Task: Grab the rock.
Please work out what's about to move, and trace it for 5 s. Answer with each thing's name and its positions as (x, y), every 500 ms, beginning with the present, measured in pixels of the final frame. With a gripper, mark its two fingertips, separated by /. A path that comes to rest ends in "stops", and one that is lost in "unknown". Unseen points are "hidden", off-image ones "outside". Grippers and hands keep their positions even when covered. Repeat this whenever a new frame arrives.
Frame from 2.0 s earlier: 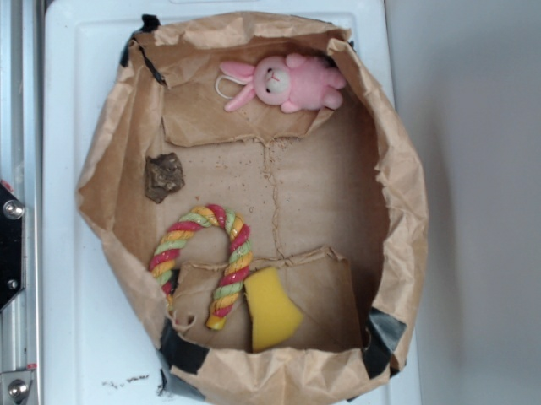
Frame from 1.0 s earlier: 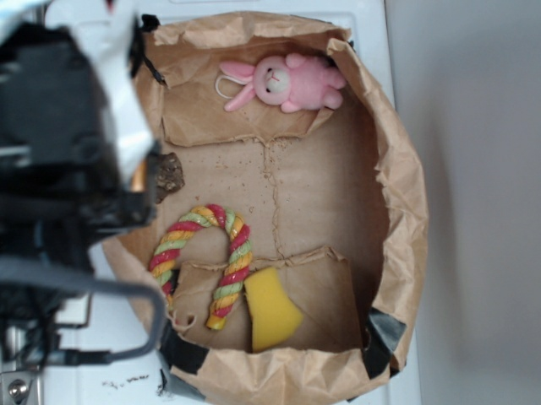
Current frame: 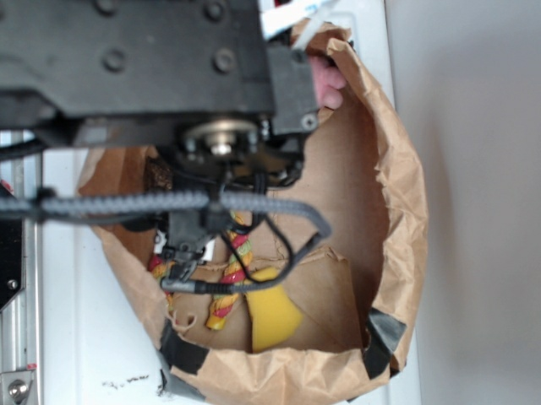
robot gripper: (183, 224)/(194, 143) (184, 222)/(196, 142) (166, 228)/(176, 143) (176, 226)/(189, 143) (186, 224)/(202, 143) (185, 228)/(202, 150) (188, 232)/(206, 156) (196, 235)/(216, 161) (193, 230)/(211, 154) (171, 228)/(187, 147) (161, 225)/(173, 143)

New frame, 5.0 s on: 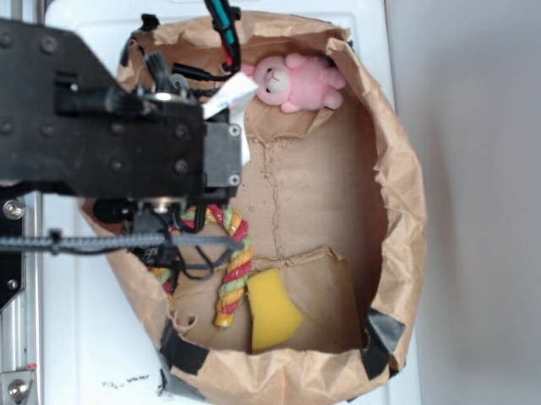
multicolored twisted rope cane: (206, 256) (210, 259) (213, 261) stops
yellow sponge: (272, 311) (276, 316) (279, 319) stops
robot gripper: (161, 225)/(173, 143) (164, 224)/(179, 148) (166, 223)/(183, 152) (167, 221)/(185, 158) (169, 221)/(186, 159) (176, 217)/(187, 151) (185, 211)/(188, 139) (193, 211)/(189, 139) (178, 215)/(181, 141) (158, 221)/(170, 145) (139, 230)/(154, 152)

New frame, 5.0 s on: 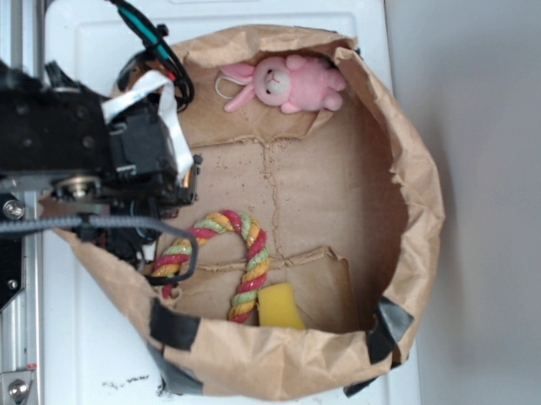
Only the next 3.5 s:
multicolored twisted rope cane: (216, 262) (218, 261) (223, 263) (225, 264) (227, 265) (232, 268) stops
yellow sponge: (281, 321) (281, 321) (284, 324) (286, 326) (287, 327) (292, 333) stops
robot gripper: (139, 230)/(154, 152) (152, 232)/(164, 154) (166, 230)/(175, 156) (171, 221)/(178, 163) (172, 211)/(178, 171) (183, 222)/(189, 184) (229, 222)/(232, 184) (241, 206)/(241, 167)

